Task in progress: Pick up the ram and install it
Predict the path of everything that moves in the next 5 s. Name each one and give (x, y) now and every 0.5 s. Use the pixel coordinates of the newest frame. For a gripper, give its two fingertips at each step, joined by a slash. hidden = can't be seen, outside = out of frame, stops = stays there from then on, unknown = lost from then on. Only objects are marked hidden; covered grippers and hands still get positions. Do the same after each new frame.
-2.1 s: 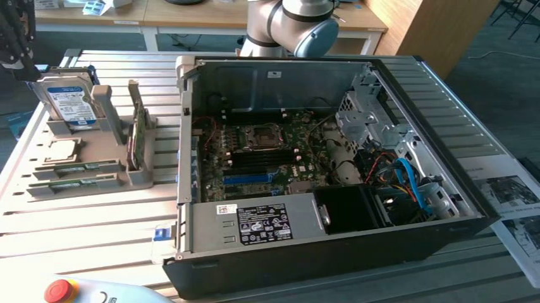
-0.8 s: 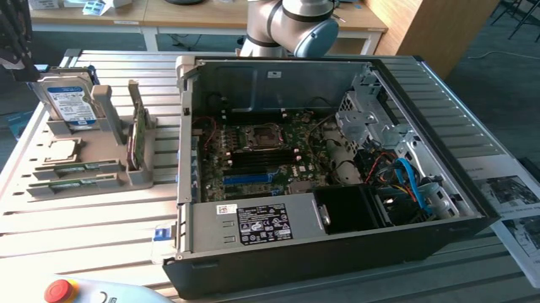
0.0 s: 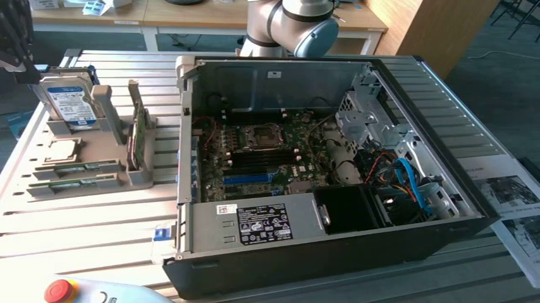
gripper: (37, 83)/(37, 84) (38, 86)/(38, 86) (40, 89)/(40, 89) (40, 89)/(40, 89) (40, 89)/(40, 89) (40, 89)/(40, 89) (41, 88)/(39, 91) (42, 86)/(39, 92) (44, 89)/(41, 95) (46, 92)/(43, 98) (48, 95)/(45, 101)

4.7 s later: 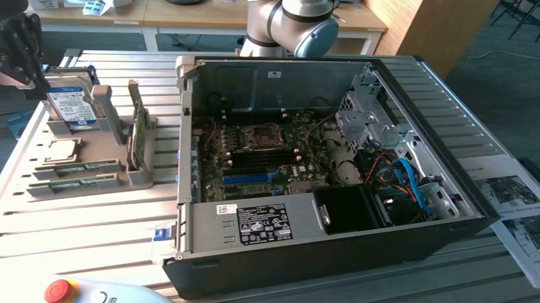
gripper: (47, 93)/(44, 99) (48, 96)/(46, 102) (50, 99)/(47, 105) (51, 102)/(49, 108) (53, 105)/(50, 111) (54, 107)/(51, 113) (54, 109)/(52, 115) (56, 111)/(53, 117) (57, 113)/(54, 119) (57, 115)/(55, 121) (58, 117)/(56, 123)

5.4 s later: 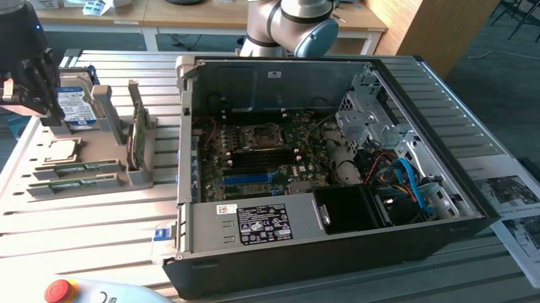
gripper: (59, 119)/(57, 125) (60, 121)/(58, 127) (61, 123)/(59, 129) (63, 126)/(61, 132) (65, 130)/(62, 136) (66, 133)/(64, 139) (68, 137)/(66, 142) stops

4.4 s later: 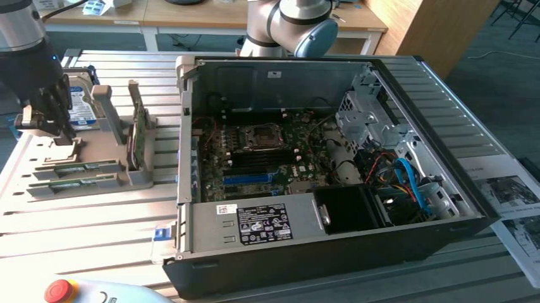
gripper: (70, 138)/(68, 144) (70, 139)/(68, 145) (70, 140)/(67, 146) (70, 141)/(67, 146) (70, 140)/(68, 146) (71, 140)/(69, 146) (71, 140)/(69, 146) (71, 142)/(69, 148) (72, 144)/(70, 150) (73, 146)/(71, 152) (74, 149)/(72, 155)

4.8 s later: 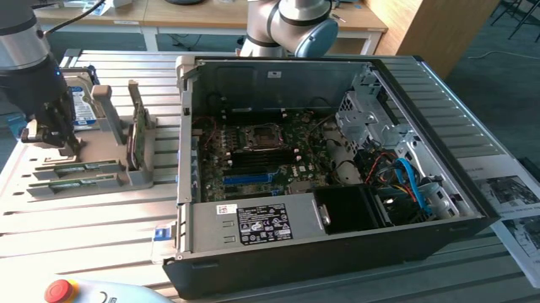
gripper: (74, 148)/(71, 154) (75, 151)/(73, 157) (77, 154)/(75, 159) (77, 155)/(75, 161) (77, 155)/(75, 161) (77, 156)/(75, 162) (76, 159)/(74, 165) (74, 161)/(72, 167) (73, 164)/(71, 170) stops

